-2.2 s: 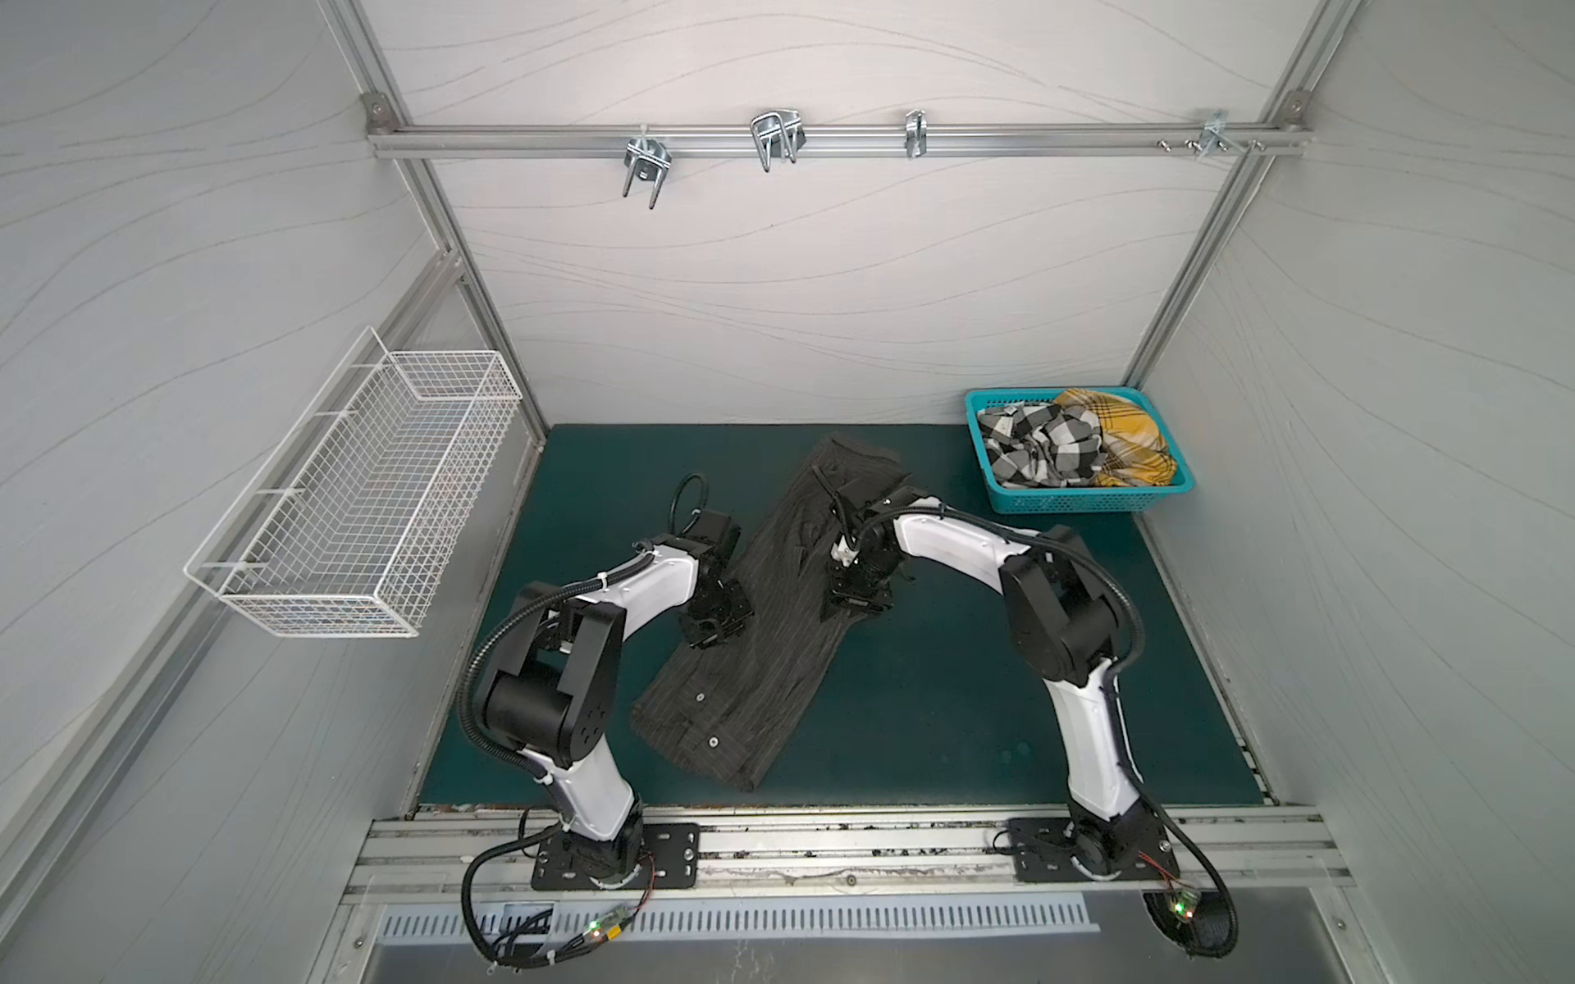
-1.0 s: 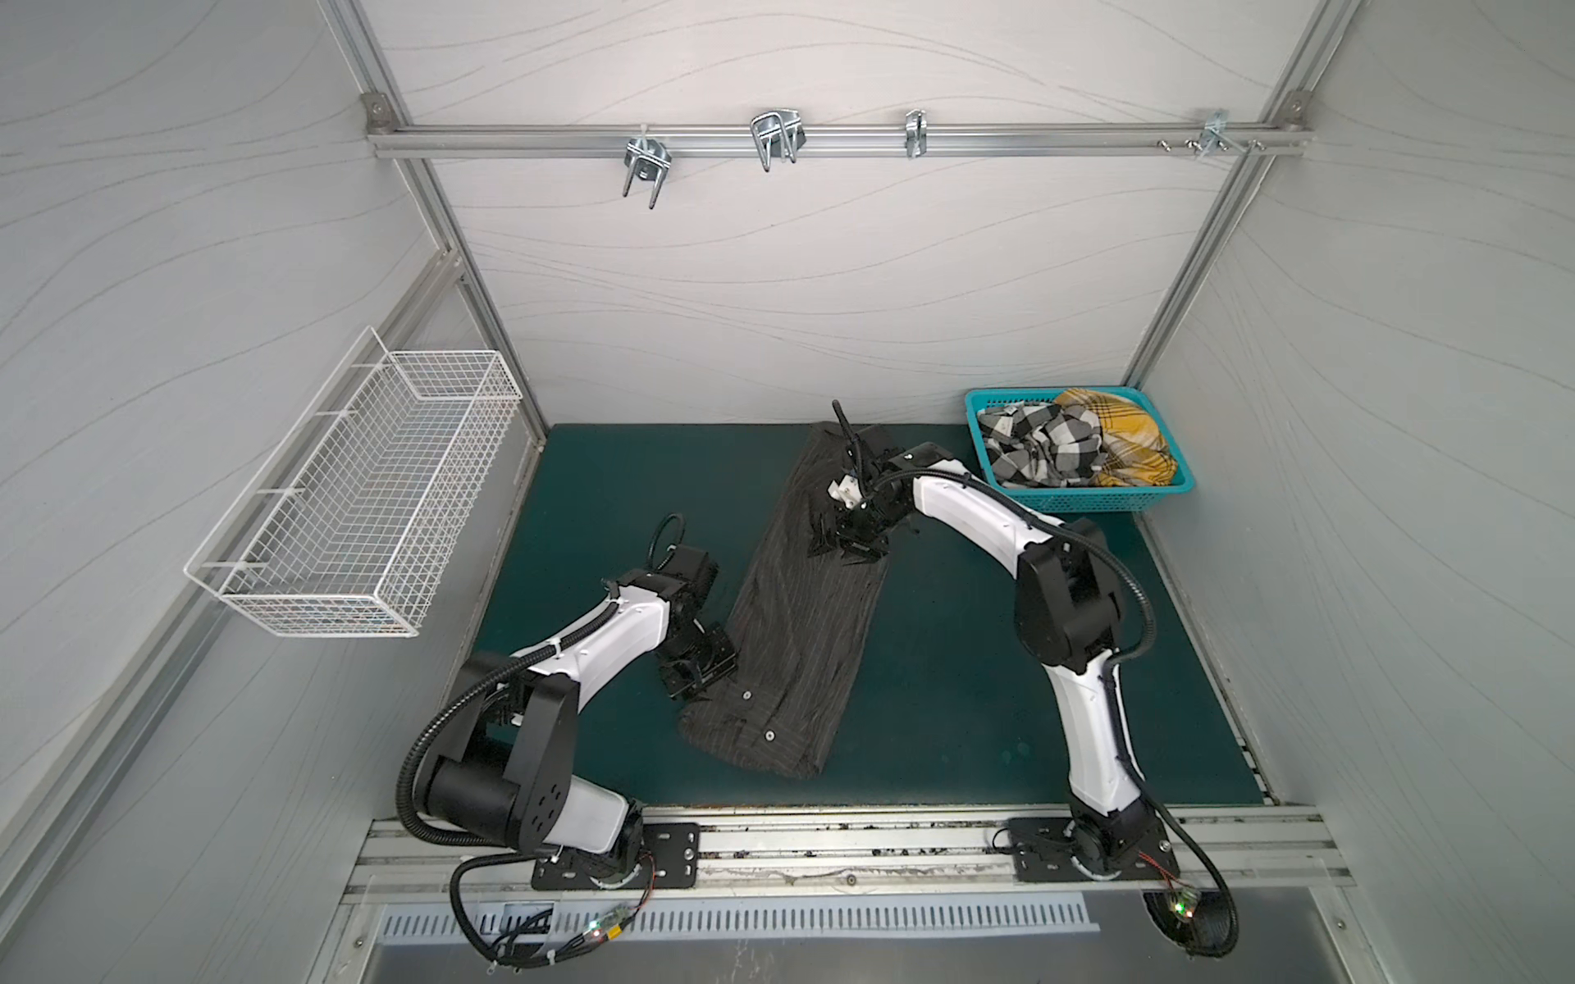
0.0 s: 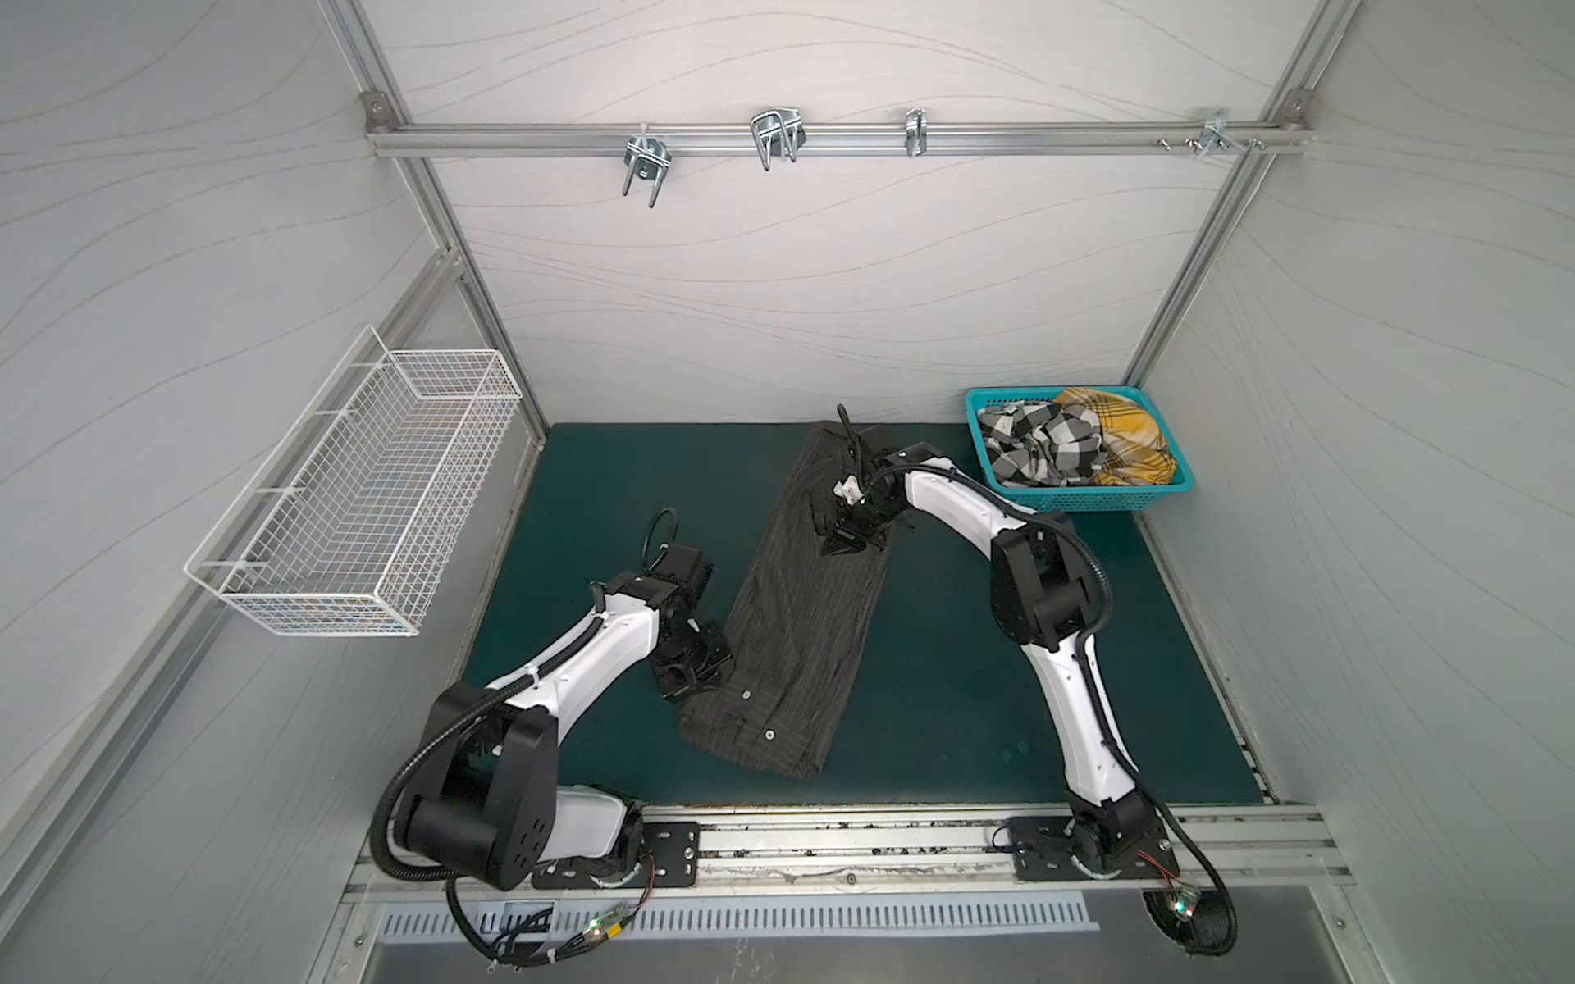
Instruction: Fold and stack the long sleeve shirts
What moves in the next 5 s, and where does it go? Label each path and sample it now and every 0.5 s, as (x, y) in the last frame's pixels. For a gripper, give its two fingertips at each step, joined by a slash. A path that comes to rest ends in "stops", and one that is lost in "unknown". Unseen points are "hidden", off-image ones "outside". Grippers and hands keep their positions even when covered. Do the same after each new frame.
dark grey pinstriped shirt: (802, 605) (802, 605) (802, 605) (802, 605) (802, 605) (802, 605) (802, 605) (823, 607) (824, 608) (824, 608) (845, 606)
left gripper: (684, 699)/(724, 681) (694, 708)/(731, 682) (696, 707)/(733, 687) (690, 702)/(728, 687) (674, 710)/(719, 687) (685, 718)/(733, 698) (711, 712)/(758, 703) (748, 713)/(795, 710) (728, 644)/(758, 628) (717, 709)/(746, 694) (749, 713)/(786, 695)
right gripper: (822, 549)/(856, 553) (824, 556)/(859, 558) (824, 556)/(859, 558) (826, 555)/(860, 557) (831, 552)/(866, 557) (824, 553)/(863, 563) (818, 551)/(855, 557) (835, 535)/(874, 545) (897, 642)/(931, 652) (875, 661)/(898, 668) (910, 619)/(944, 629)

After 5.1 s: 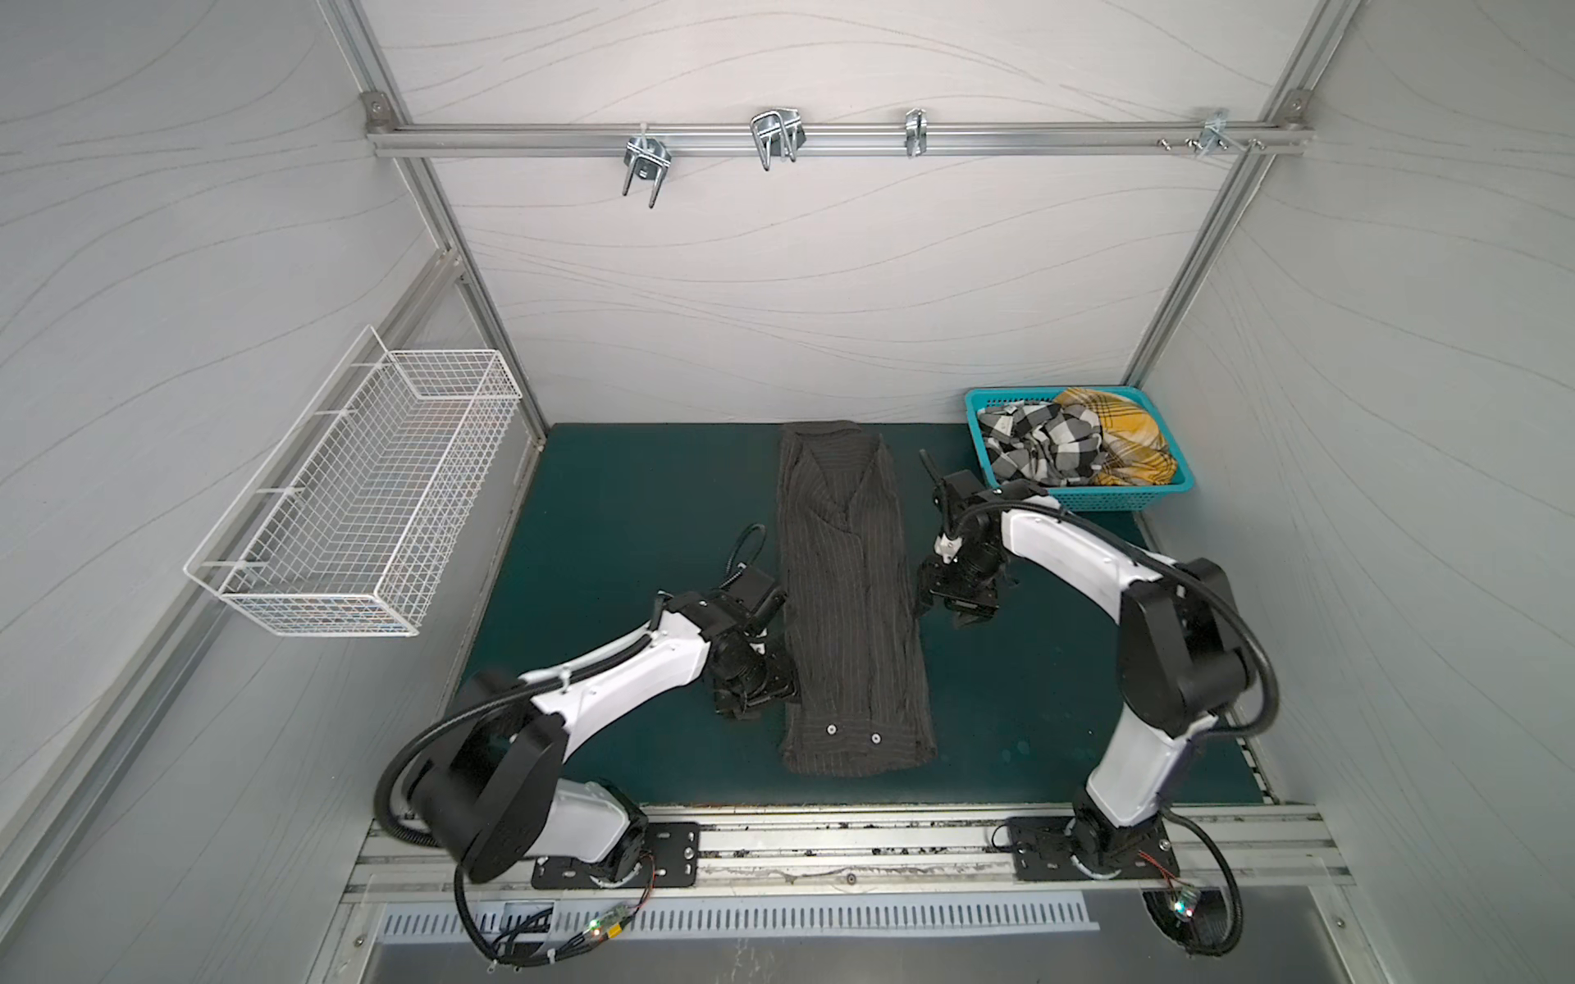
dark grey pinstriped shirt: (849, 605) (849, 605) (849, 605) (849, 605) (849, 605) (849, 606) (846, 614) (844, 631) (843, 601) (842, 558) (842, 541)
left gripper: (756, 713)/(795, 694) (736, 723)/(768, 696) (755, 727)/(783, 706) (771, 733)/(795, 716) (776, 741)/(798, 727) (779, 747)/(798, 736) (781, 756)/(788, 751) (772, 774)/(779, 769) (777, 689)/(784, 683) (784, 578)/(792, 571) (787, 538)/(805, 524)
right gripper: (918, 610)/(955, 620) (916, 662)/(960, 676) (911, 696)/(947, 712) (908, 725)/(936, 741) (907, 732)/(930, 744) (912, 740)/(929, 749) (917, 751)/(926, 756) (924, 767)/(932, 772) (911, 682)/(919, 688) (893, 573)/(902, 580) (887, 536)/(908, 545)

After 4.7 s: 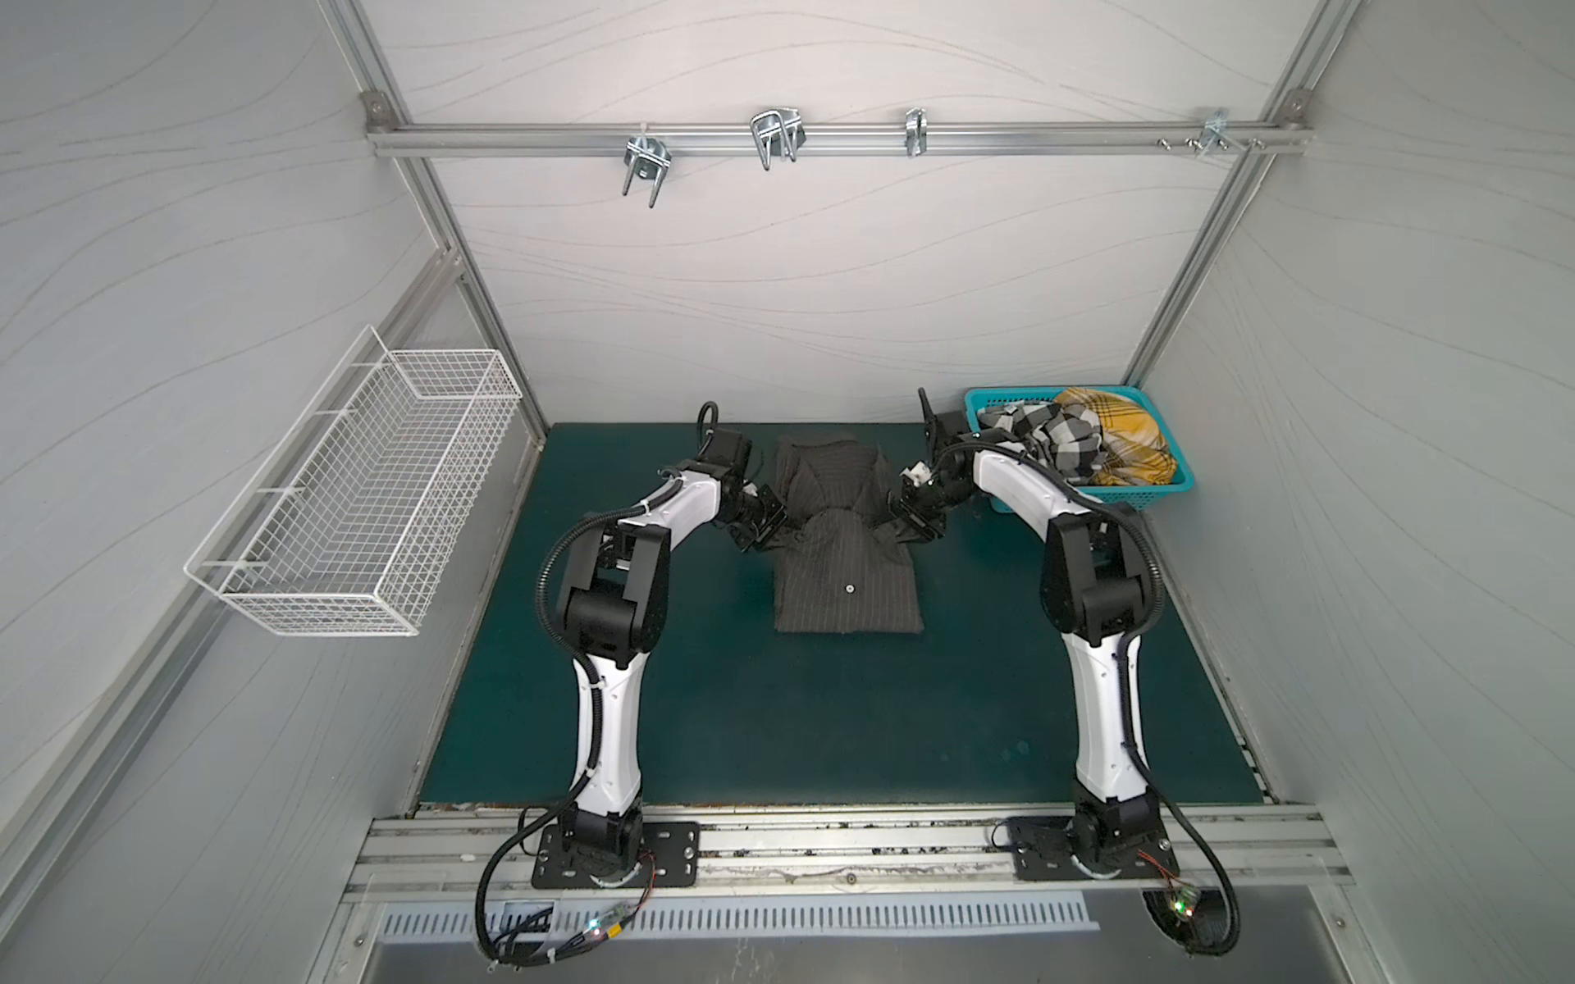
dark grey pinstriped shirt: (842, 541) (842, 541) (836, 580) (832, 611) (832, 620) (829, 621) (825, 621) stops
left gripper: (787, 534)/(795, 526) (787, 541)/(811, 522) (777, 619)/(800, 604) (768, 642)/(790, 630) (766, 597)/(784, 585) (758, 599)/(773, 590) (750, 605)/(764, 597) (750, 621)/(764, 612) (743, 654)/(761, 643) (735, 686)/(757, 673) (737, 717)/(762, 704)
right gripper: (886, 529)/(896, 536) (888, 540)/(917, 550) (876, 627)/(903, 633) (875, 654)/(903, 661) (884, 601)/(913, 613) (881, 590)/(899, 600) (881, 597)/(896, 604) (879, 620)/(895, 627) (874, 646)/(893, 651) (869, 671)/(892, 675) (864, 701)/(888, 701)

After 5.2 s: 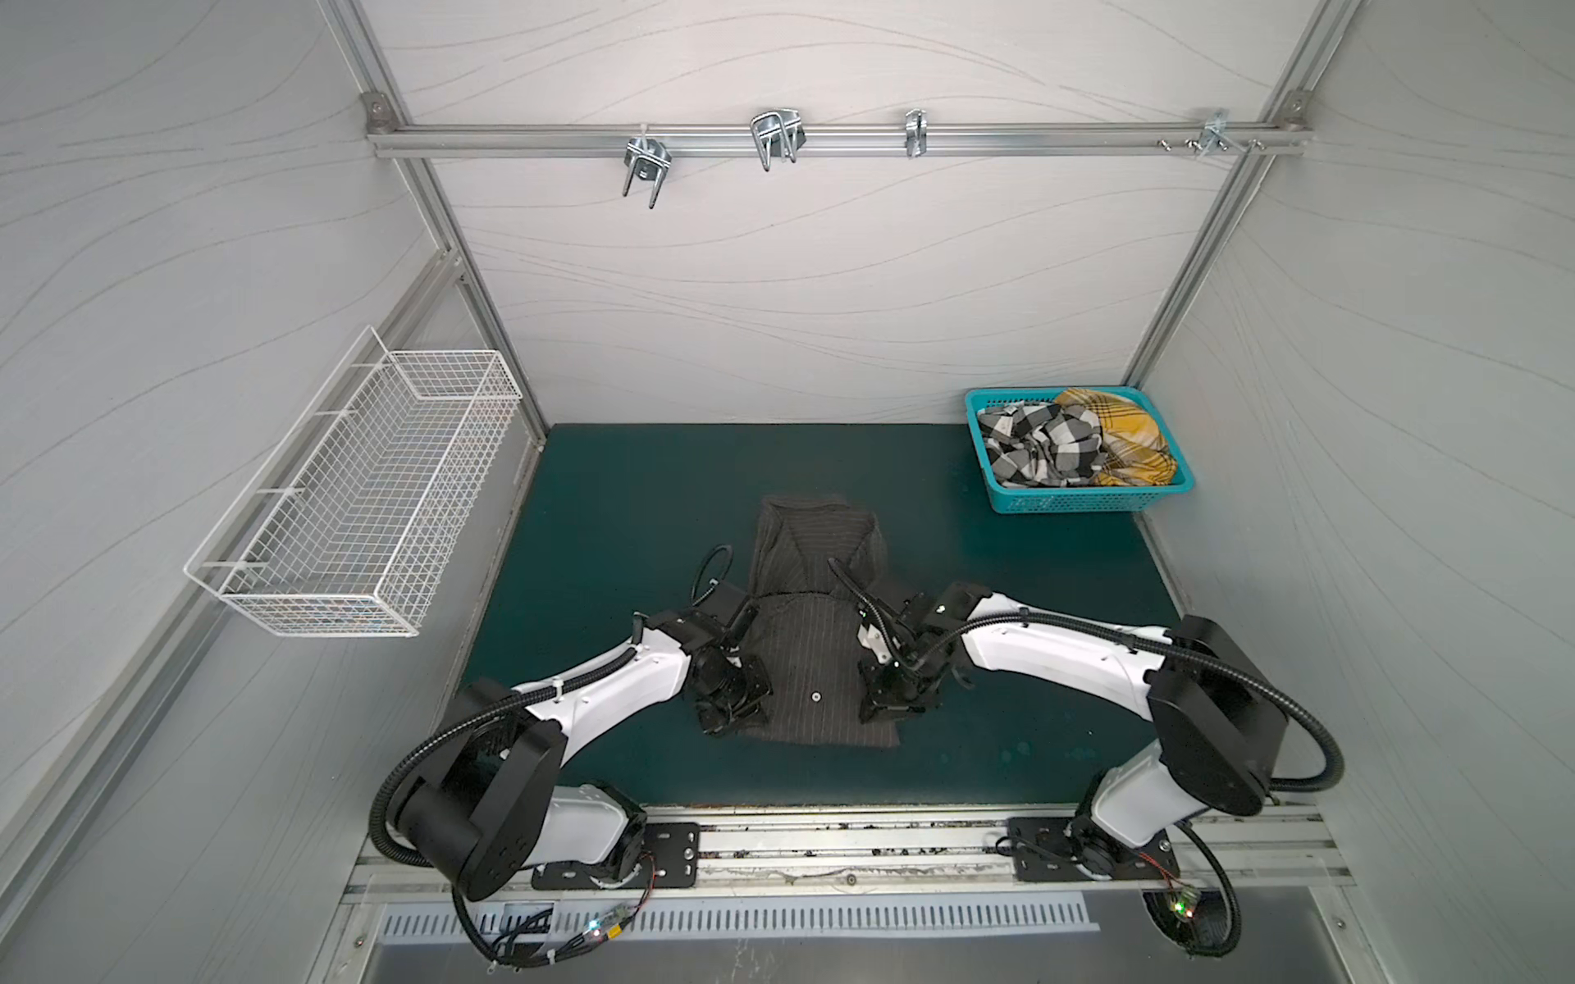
left gripper: (743, 728)/(768, 716) (741, 738)/(765, 723) (719, 745)/(751, 718) (723, 744)/(749, 723) (727, 743)/(746, 729) (736, 733)/(743, 728) (741, 760)/(748, 755) (738, 740)/(746, 736) (737, 670)/(745, 664) (736, 600)/(743, 592) (742, 556)/(757, 544)
right gripper: (861, 716)/(886, 713) (854, 723)/(881, 721) (886, 731)/(920, 743) (883, 734)/(909, 742) (880, 737)/(898, 741) (879, 723)/(888, 728) (898, 743)/(906, 748) (896, 706)/(906, 711) (888, 640)/(898, 645) (880, 574)/(890, 579) (866, 540)/(885, 547)

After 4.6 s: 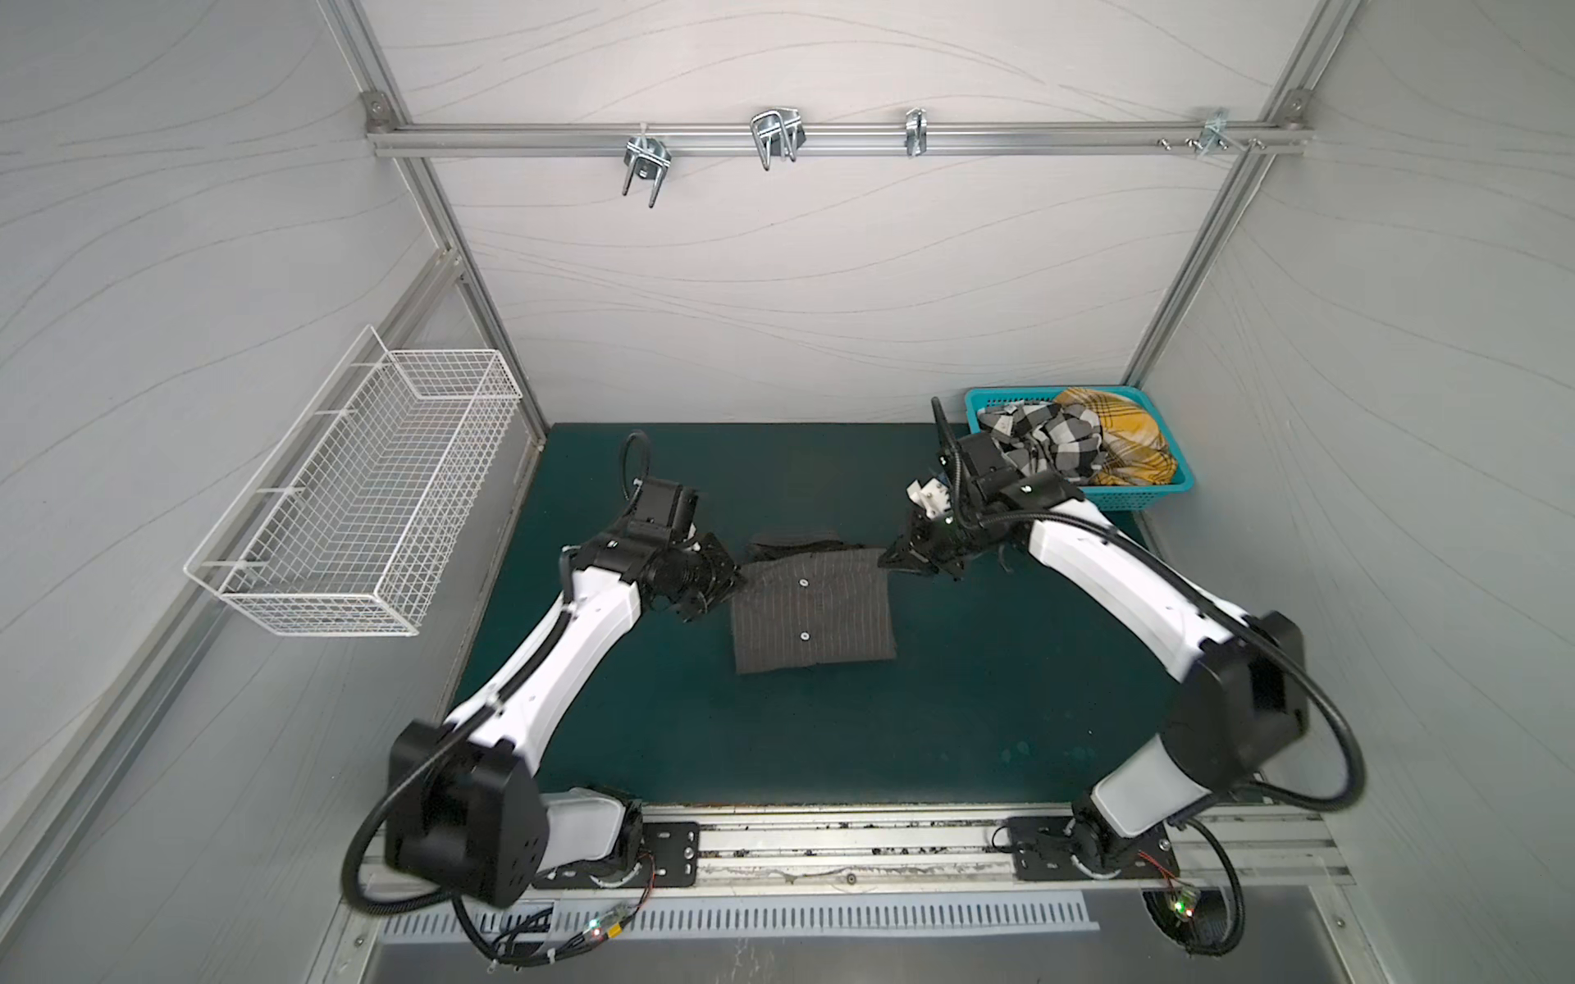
left gripper: (736, 585)/(743, 578) (744, 549)/(760, 535) (745, 532)/(766, 517) (736, 542)/(758, 528) (732, 551)/(761, 534) (746, 622)/(775, 607) (745, 632)/(773, 617) (740, 617)/(767, 603) (737, 622)/(761, 608) (738, 616)/(768, 600) (737, 658)/(766, 646)
right gripper: (879, 561)/(888, 566) (863, 535)/(884, 543) (849, 527)/(875, 536) (843, 541)/(869, 549) (858, 542)/(889, 548) (855, 591)/(882, 593) (858, 626)/(883, 625) (835, 637)/(864, 632) (817, 642)/(852, 638) (830, 629)/(863, 626) (855, 648)/(882, 645)

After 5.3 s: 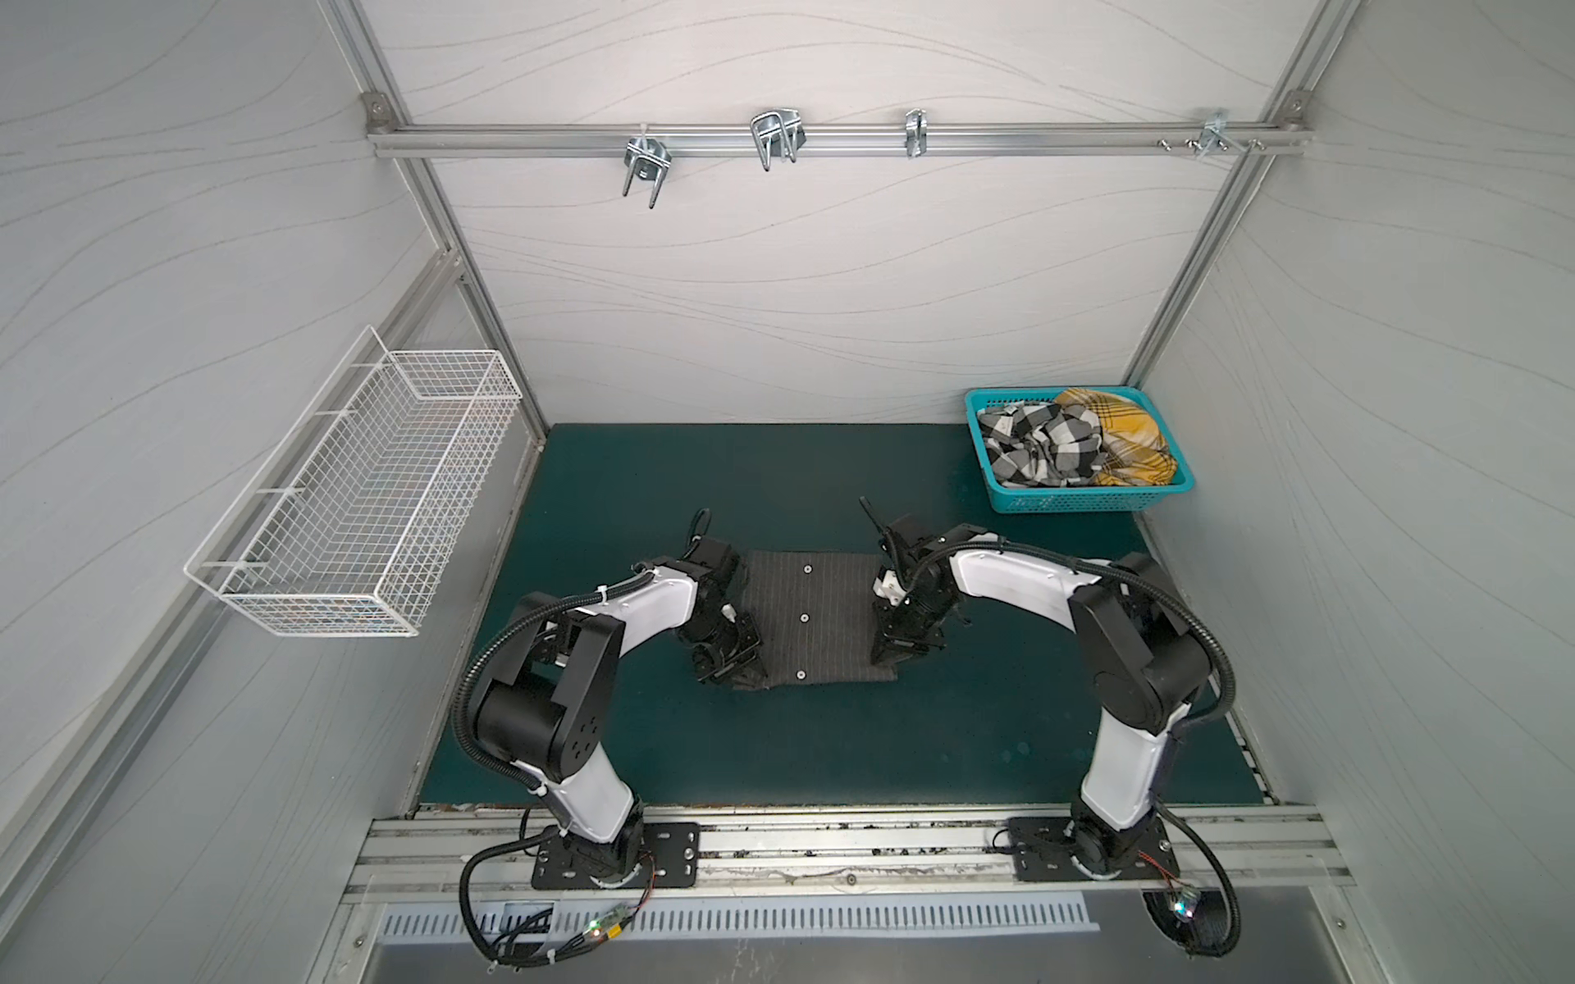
dark grey pinstriped shirt: (815, 620) (810, 647) (810, 647) (810, 647) (810, 647) (810, 647) (810, 647) (810, 647) (815, 645) (831, 640) (847, 637)
left gripper: (736, 684)/(765, 674) (731, 713)/(760, 701) (728, 625)/(756, 610) (731, 637)/(752, 623) (718, 594)/(745, 571) (679, 666)/(709, 632) (689, 685)/(721, 645) (713, 677)/(747, 632) (732, 665)/(766, 624) (751, 657)/(785, 621) (768, 654)/(802, 617)
right gripper: (871, 659)/(893, 657) (879, 699)/(901, 691) (869, 635)/(896, 632) (869, 632)/(894, 630) (871, 612)/(898, 610) (891, 632)/(920, 636) (879, 642)/(904, 645) (871, 645)/(897, 647) (873, 642)/(899, 643) (889, 636)/(915, 639) (898, 635)/(925, 637)

